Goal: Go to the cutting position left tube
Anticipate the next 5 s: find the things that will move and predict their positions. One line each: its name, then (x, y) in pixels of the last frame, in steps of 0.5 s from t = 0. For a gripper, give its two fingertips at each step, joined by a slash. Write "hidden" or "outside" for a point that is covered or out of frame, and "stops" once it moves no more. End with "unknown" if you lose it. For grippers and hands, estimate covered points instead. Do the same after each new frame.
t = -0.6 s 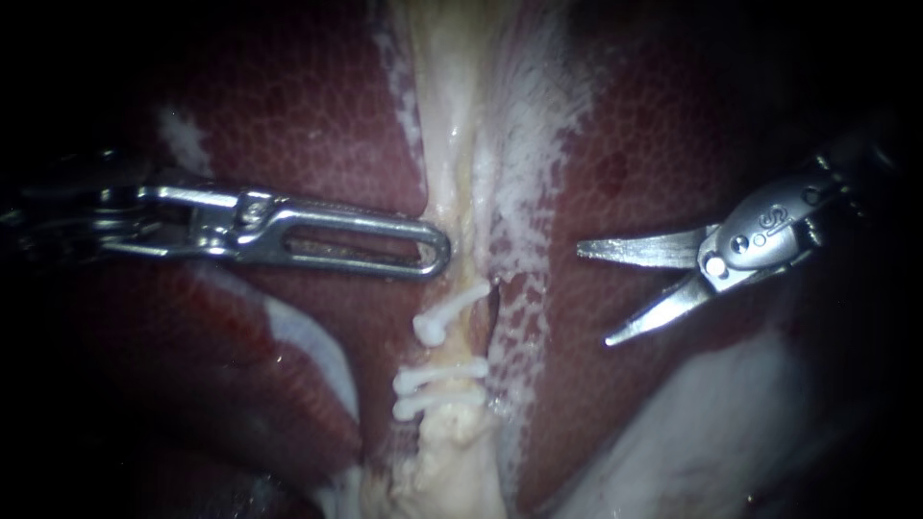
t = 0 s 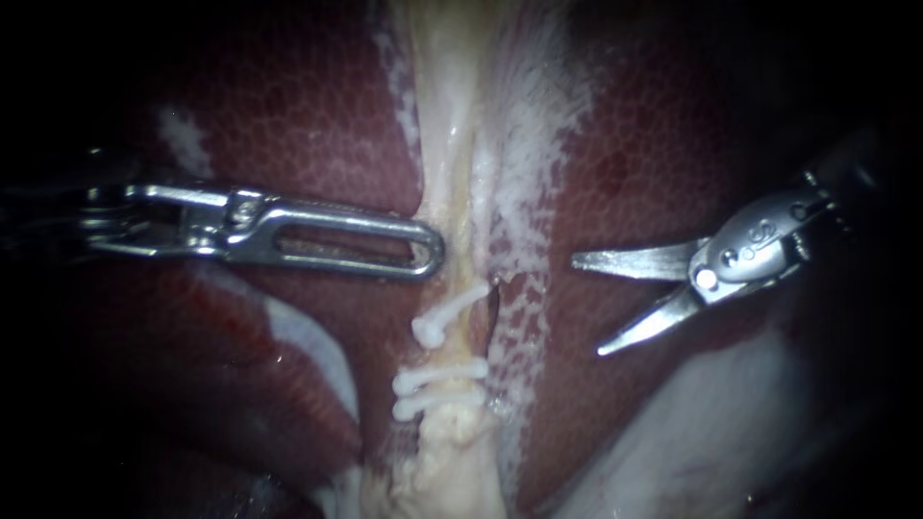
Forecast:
pale tissue tube with white clips: (450, 288) (436, 291) (422, 293) (412, 294) stops
left gripper: (441, 249)/(438, 258) (417, 246)/(415, 255) (394, 243)/(391, 251) (379, 241)/(376, 250) (379, 242)/(376, 251) stops
right gripper: (573, 261)/(598, 353) (527, 292)/(551, 382) (482, 323)/(504, 411) (445, 342)/(465, 428) (422, 342)/(437, 428) (426, 337)/(431, 422) (423, 341)/(421, 426) (414, 345)/(406, 429) (404, 347)/(388, 428) (402, 346)/(382, 421) (402, 345)/(381, 416)

